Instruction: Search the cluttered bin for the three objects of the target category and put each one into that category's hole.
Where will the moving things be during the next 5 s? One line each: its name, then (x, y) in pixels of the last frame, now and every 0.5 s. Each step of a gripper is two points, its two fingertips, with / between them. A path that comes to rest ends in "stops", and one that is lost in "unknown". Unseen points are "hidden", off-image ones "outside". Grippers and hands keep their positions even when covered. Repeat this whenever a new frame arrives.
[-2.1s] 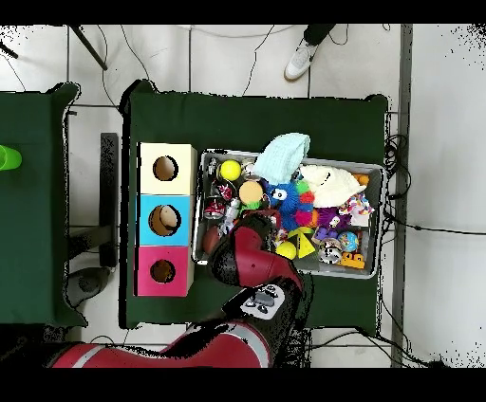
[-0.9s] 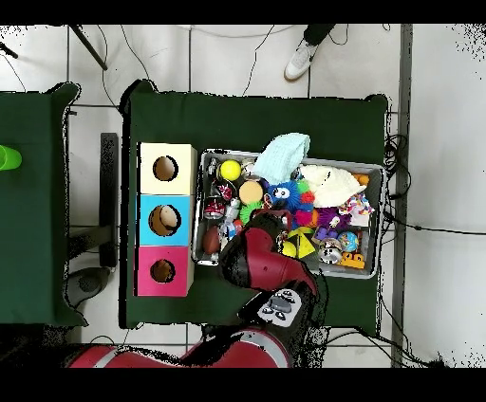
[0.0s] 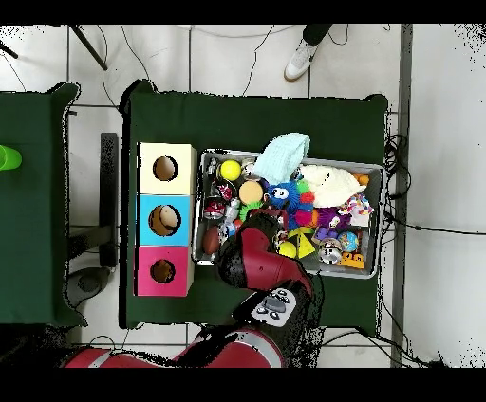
gripper: (276, 200)/(290, 200) (275, 200)/(289, 200) (263, 195)/(276, 195) (270, 197)/(283, 198) (289, 201)/(303, 202) (283, 201)/(297, 201) (275, 195)/(288, 196) (280, 195)/(293, 196) (286, 195)/(299, 196) (277, 193)/(290, 194) (272, 200)/(285, 202)

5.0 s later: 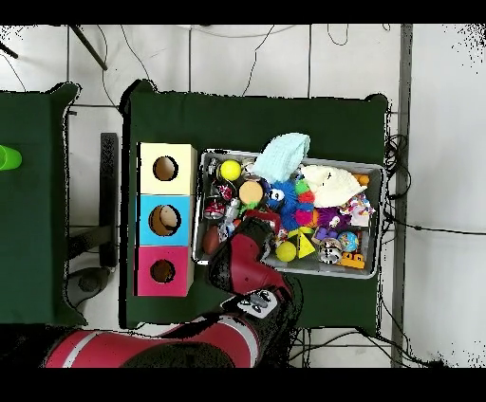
blue spiky ball with eyes: (280, 195) (282, 197) (282, 197) (282, 196) (283, 196) (281, 197) (271, 204) (267, 188) (264, 160) (261, 144) (258, 138)
gripper: (272, 199)/(285, 200) (273, 205)/(286, 207) (273, 205)/(286, 208) (276, 203)/(286, 206) (281, 205)/(281, 205) (279, 205)/(279, 205) (277, 208)/(277, 208) (272, 191)/(272, 191) (269, 164)/(269, 164) (268, 146)/(268, 146) (266, 137)/(266, 137)

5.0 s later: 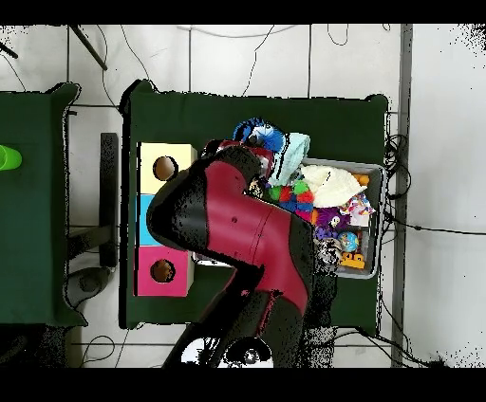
blue spiky ball with eyes: (258, 137) (241, 141) (226, 146) (226, 161) (235, 173) (246, 179) (263, 189) (260, 199) (253, 203) (260, 206) (265, 209)
gripper: (265, 138)/(265, 138) (246, 139)/(246, 139) (231, 145)/(231, 145) (234, 164)/(234, 164) (239, 176)/(239, 176) (257, 181)/(257, 181) (271, 189)/(271, 189) (265, 203)/(265, 203) (257, 206)/(257, 206) (265, 208)/(265, 208) (269, 214)/(269, 214)

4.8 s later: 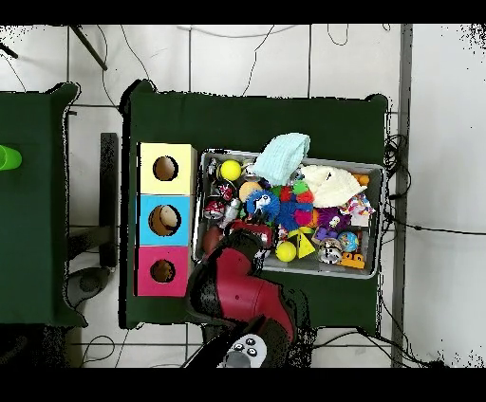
blue spiky ball with eyes: (263, 206) (267, 210) (270, 201) (267, 189) (267, 189) (272, 200) stops
gripper: (268, 212)/(268, 212) (273, 216)/(273, 216) (275, 205)/(275, 205) (273, 192)/(273, 192) (263, 176)/(273, 179) (274, 159)/(289, 162) (269, 149)/(285, 152) (243, 150)/(258, 154) (273, 156)/(288, 159) (280, 166)/(295, 169) (263, 170)/(277, 172)

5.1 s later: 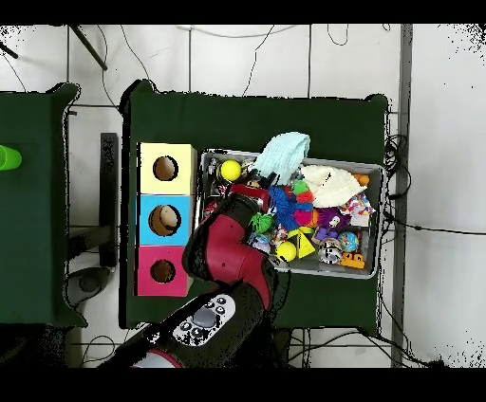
gripper: (263, 170)/(277, 172) (270, 170)/(284, 172) (266, 173)/(280, 175) (256, 172)/(270, 174) (255, 169)/(269, 171) (258, 177)/(272, 179) (258, 183)/(270, 185) (249, 186)/(261, 189) (253, 186)/(266, 188) (261, 185)/(273, 187) (258, 190)/(269, 192)

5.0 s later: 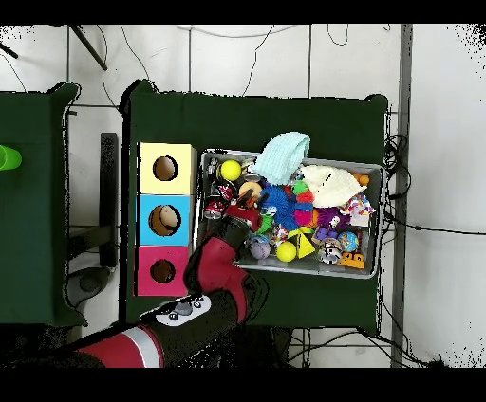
gripper: (257, 190)/(269, 192) (254, 190)/(266, 192) (247, 188)/(258, 190) (243, 188)/(254, 190) (243, 188)/(254, 190) (246, 187)/(257, 190) (253, 189)/(265, 192) (253, 189)/(265, 192) (252, 190)/(264, 193) (260, 198)/(260, 198) (262, 201)/(262, 201)

